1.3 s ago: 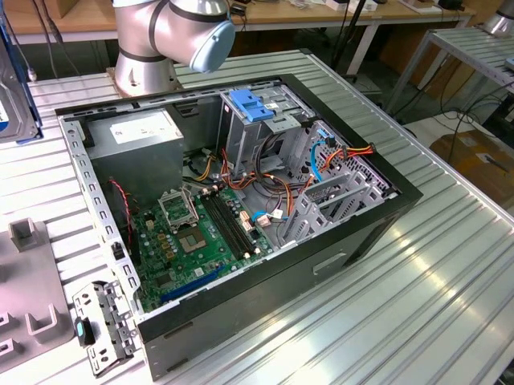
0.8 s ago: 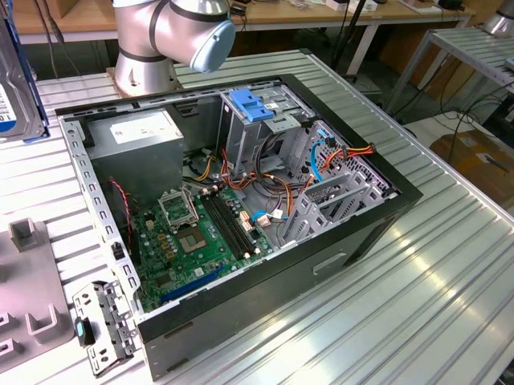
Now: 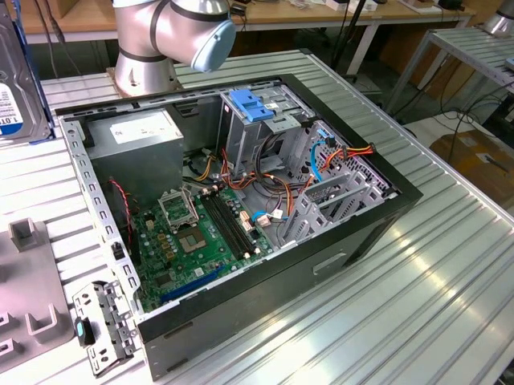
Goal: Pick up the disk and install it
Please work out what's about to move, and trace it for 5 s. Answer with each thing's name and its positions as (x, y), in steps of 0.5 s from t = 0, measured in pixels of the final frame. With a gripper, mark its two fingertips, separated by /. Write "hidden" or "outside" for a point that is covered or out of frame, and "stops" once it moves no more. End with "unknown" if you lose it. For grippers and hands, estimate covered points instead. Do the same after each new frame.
hard disk in blue caddy: (0, 81) (3, 80) (7, 79) (10, 78) (18, 77) (31, 75) (43, 74) (53, 72) (64, 71) (77, 70) (90, 68)
gripper: outside outside outside outside outside outside outside (6, 41)/(10, 55) (19, 40)/(23, 53) (34, 38)/(38, 52) (50, 37)/(55, 50)

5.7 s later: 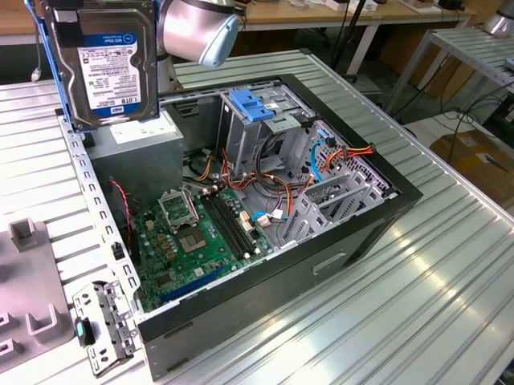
hard disk in blue caddy: (105, 66) (122, 64) (133, 63) (142, 67) (154, 70) (181, 67) (181, 67) (182, 67) (183, 68) (185, 70) (187, 73)
gripper: (69, 35)/(75, 48) (87, 34)/(94, 46) (98, 33)/(105, 45) (108, 35)/(115, 48) (117, 41)/(125, 54) (144, 39)/(153, 51) (151, 38)/(160, 50) (151, 38)/(160, 50) (152, 40)/(161, 52) (154, 42)/(163, 54) (156, 44)/(165, 56)

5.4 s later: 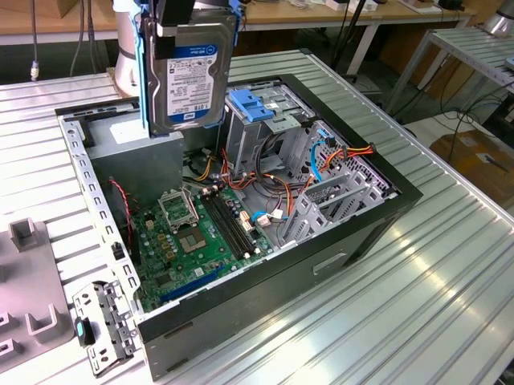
hard disk in blue caddy: (188, 75) (190, 77) (191, 78) (192, 80) (194, 82) (196, 84) (197, 86) (199, 89) (202, 92) (207, 99) (212, 107)
gripper: (157, 46)/(166, 58) (159, 48)/(168, 60) (160, 50)/(170, 63) (162, 52)/(171, 65) (162, 52)/(171, 65) (162, 52)/(172, 65) (164, 54)/(173, 67) (167, 58)/(176, 71) (169, 62)/(180, 75) (174, 67)/(184, 81) (181, 76)/(192, 91)

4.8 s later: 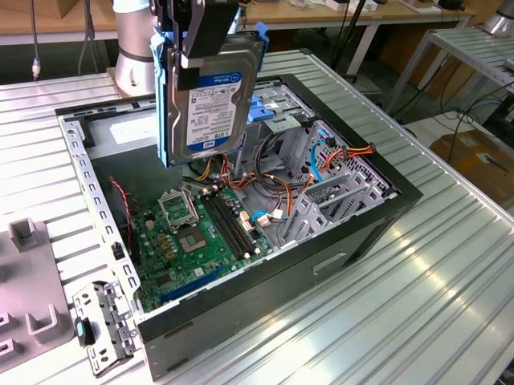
hard disk in blue caddy: (210, 104) (216, 112) (222, 119) (234, 121) (255, 116) (274, 112) (289, 111) (296, 113) (303, 115) (311, 117) (319, 119)
gripper: (179, 74)/(190, 88) (184, 81)/(195, 96) (190, 90)/(202, 106) (200, 93)/(212, 109) (218, 89)/(231, 105) (252, 83)/(265, 97) (264, 82)/(278, 95) (268, 85)/(281, 99) (277, 94)/(291, 108) (284, 96)/(298, 111) (301, 93)/(315, 107)

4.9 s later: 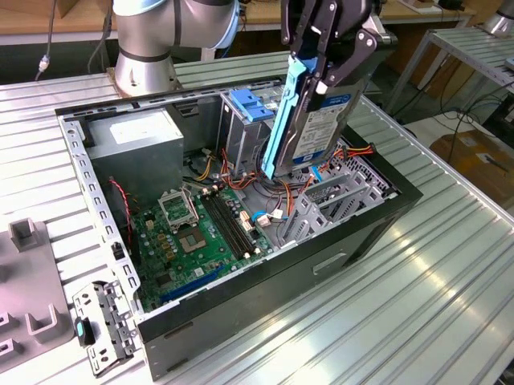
hard disk in blue caddy: (316, 119) (330, 122) (343, 125) (346, 126) (349, 126) (353, 127) (353, 130) (351, 133) (350, 139) (349, 143) (348, 146)
gripper: (298, 94)/(312, 108) (313, 98)/(328, 112) (330, 102)/(345, 116) (342, 100)/(357, 113) (344, 101)/(359, 114) (343, 103)/(358, 116) (343, 106)/(358, 119) (343, 109)/(359, 122) (343, 116)/(358, 129) (342, 120)/(357, 133) (342, 124)/(356, 138)

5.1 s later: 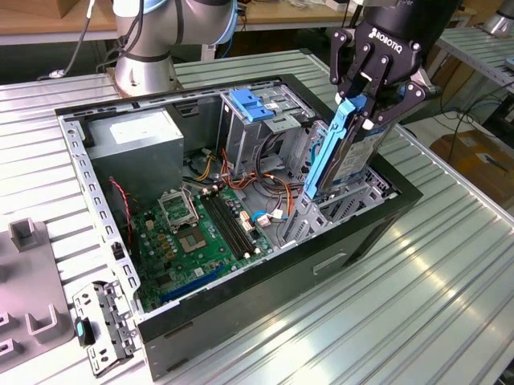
hard disk in blue caddy: (348, 147) (349, 148) (350, 149) (349, 151) (348, 152) (346, 155) (345, 157) (343, 158) (342, 160) stops
gripper: (342, 125)/(356, 138) (342, 126)/(356, 139) (344, 127)/(358, 141) (344, 128)/(358, 141) (342, 130)/(357, 144) (341, 134)/(355, 147) (339, 136)/(353, 149) (338, 138)/(352, 152) (337, 140)/(351, 153) (336, 142)/(349, 156) (334, 146)/(347, 159)

